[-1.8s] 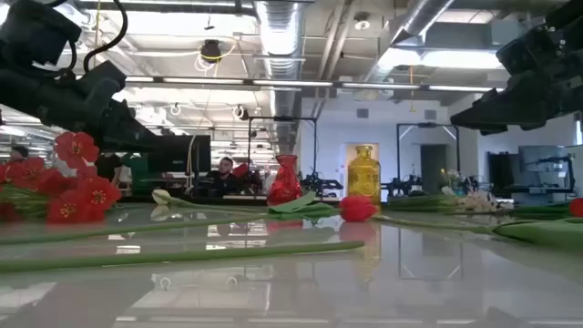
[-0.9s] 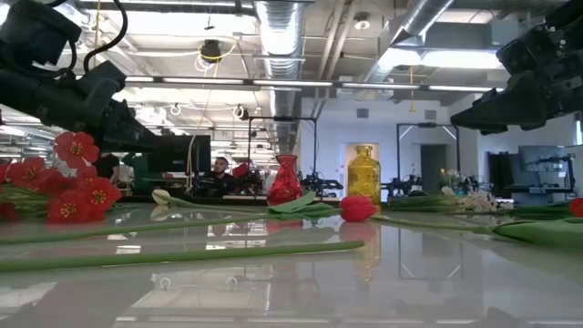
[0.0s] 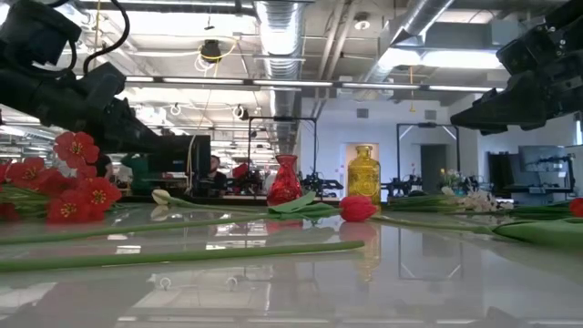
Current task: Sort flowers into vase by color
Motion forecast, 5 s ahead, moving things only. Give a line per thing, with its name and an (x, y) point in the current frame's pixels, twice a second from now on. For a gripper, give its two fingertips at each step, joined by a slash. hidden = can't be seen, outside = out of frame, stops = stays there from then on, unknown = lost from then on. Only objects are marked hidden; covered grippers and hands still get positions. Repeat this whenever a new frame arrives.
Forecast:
red flower bunch: (542, 210) (542, 210) (542, 210) (542, 210) (542, 210) (542, 210) hidden hidden hidden hidden (316, 50)
robot's left gripper: (157, 152)/(161, 146) (157, 143)/(164, 134) (181, 85)/(184, 76) (207, 69)/(211, 66) (205, 84)/(209, 80) (205, 85)/(209, 80) (202, 94)/(206, 89) (201, 95)/(205, 91) (202, 92)/(207, 86) (201, 94)/(206, 89) (196, 106)/(201, 103)
robot's right gripper: (461, 118)/(452, 122) (457, 106)/(449, 111) (442, 95)/(436, 92) (460, 137)/(442, 126) (489, 170)/(463, 165) (514, 197)/(486, 198) (537, 230)/(515, 232) (487, 160)/(483, 159) (361, 9)/(360, 9) (313, 70)/(313, 71) (295, 84)/(296, 85)

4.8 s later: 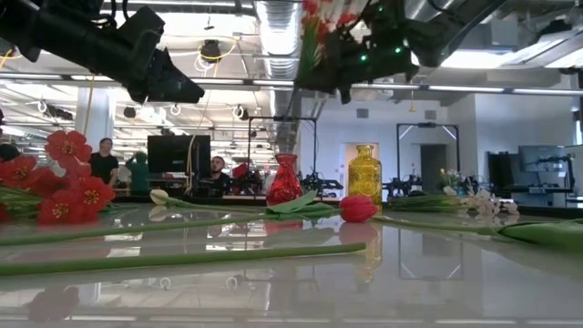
red flower bunch: (316, 47) (316, 53) (311, 68) (301, 97) (299, 111) stops
red flower bunch: (53, 184) (53, 184) (53, 184) (53, 184) (53, 184) (53, 184) (53, 184) (56, 185) (88, 167) (197, 67) (236, 37)
robot's left gripper: (199, 100)/(204, 95) (196, 107)/(200, 103) (195, 108)/(201, 103) (196, 109)/(201, 101) (158, 105)/(159, 87) (147, 145)/(137, 145) (137, 175)/(105, 180) (114, 211)/(82, 208) (134, 185)/(132, 186) (231, 57)/(230, 57) (248, 74)/(248, 74)
robot's right gripper: (295, 82)/(296, 83) (298, 91)/(298, 91) (297, 98)/(299, 99) (301, 105)/(306, 111) (332, 110)/(335, 120) (367, 88)/(354, 107) (399, 59)/(374, 87) (406, 57)/(378, 85) (406, 61)/(380, 89) (413, 64)/(384, 90) (408, 45)/(380, 67)

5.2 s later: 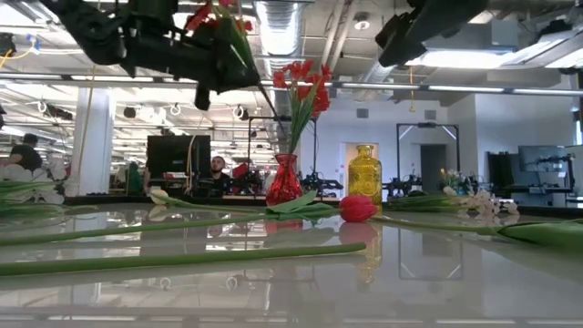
red flower bunch: (233, 44) (251, 64) (261, 84) (270, 104) (269, 108) stops
red tulip: (232, 218) (232, 218) (232, 218) (232, 218) (232, 218) (232, 218) (232, 218) (232, 218) (232, 218) (254, 192) (289, 88)
red glass vase: (285, 184) (285, 184) (277, 184) (269, 185) stops
robot's left gripper: (260, 82)/(260, 81) (273, 108)/(273, 108) (264, 127)/(264, 126) (262, 125)/(267, 122) (242, 122)/(247, 119) (236, 115)/(231, 105) (234, 152)/(232, 140) (238, 222)/(239, 212) (248, 232)/(249, 229) (237, 212)/(237, 212) (289, 27)/(289, 27)
robot's right gripper: (410, 39)/(384, 62) (419, 46)/(392, 69) (416, 42)/(389, 65) (401, 41)/(378, 63) (406, 52)/(384, 75) (425, 80)/(389, 85) (422, 186)/(380, 171) (421, 169)/(392, 162) (436, 169)/(407, 164) (441, 167)/(412, 164) (474, 123)/(451, 125)

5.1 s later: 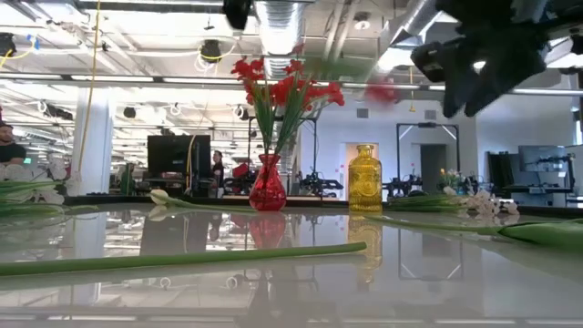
red tulip: (296, 64) (266, 138) (237, 213) (237, 213) (237, 213) (255, 121) (265, 96) (274, 87) (283, 77) (286, 79) (288, 92)
robot's left gripper: outside (288, 60)/(288, 60) (227, 165)/(228, 161) (242, 213)/(245, 208) (227, 230)/(227, 231) (254, 146)/(254, 146) outside (267, 26)/(267, 26) (289, 60)/(289, 60) (289, 67)/(289, 67) (291, 81)/(291, 81)
robot's right gripper: (464, 113)/(445, 115) (417, 78)/(406, 81) (411, 92)/(400, 94) (410, 124)/(398, 125) (413, 128)/(401, 128) (417, 133)/(405, 133) (400, 116)/(389, 116) (382, 88)/(372, 88) (384, 96)/(373, 95) (387, 101)/(377, 100) (387, 100)/(376, 100)

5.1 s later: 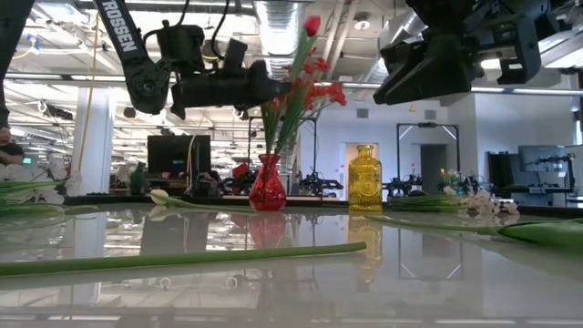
red tulip: (289, 95) (290, 105) (290, 109) stops
robot's left gripper: (292, 89)/(292, 89) (292, 103)/(292, 103) (292, 103)/(292, 102) (292, 102)/(294, 101) (287, 98)/(291, 95) (281, 96)/(285, 94) (268, 109)/(271, 107) (265, 96)/(267, 94) (257, 92)/(257, 89) (252, 110)/(253, 109) (253, 112)/(254, 111)
robot's right gripper: (387, 100)/(377, 100) (389, 100)/(378, 100) (392, 104)/(381, 104) (397, 112)/(386, 112) (402, 119)/(391, 119) (400, 119)/(391, 120) (395, 112)/(386, 114) (349, 67)/(348, 69) (337, 62)/(339, 63) (339, 30)/(341, 30) (343, 36)/(345, 36)

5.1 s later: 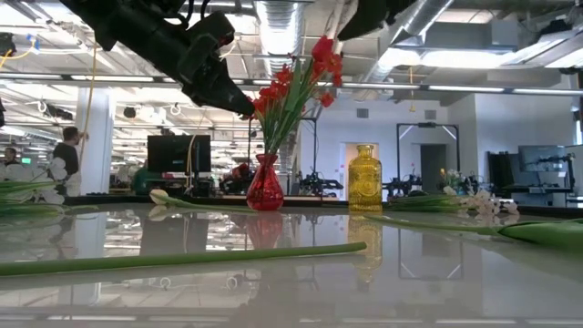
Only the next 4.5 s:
red tulip: (293, 109) (288, 106) (276, 107) stops
long green flower stem: (182, 259) (182, 259) (182, 259) (182, 259) (182, 259) (182, 259) (182, 259) (182, 259) (173, 255) (165, 252)
robot's left gripper: (253, 112)/(254, 111) (250, 116)/(251, 115) (249, 117)/(250, 116) (238, 131)/(238, 130) (160, 139)/(153, 129) outside (74, 29)/outside (20, 243)/outside outside outside
robot's right gripper: (339, 41)/(341, 41) (320, 48)/(322, 47) (298, 43)/(301, 43) (312, 17)/(315, 18) outside/(387, 3) (414, 13)/(404, 19) (428, 85)/(412, 88) (523, 58)/(492, 66) (483, 61)/(459, 66) (466, 74)/(444, 77)

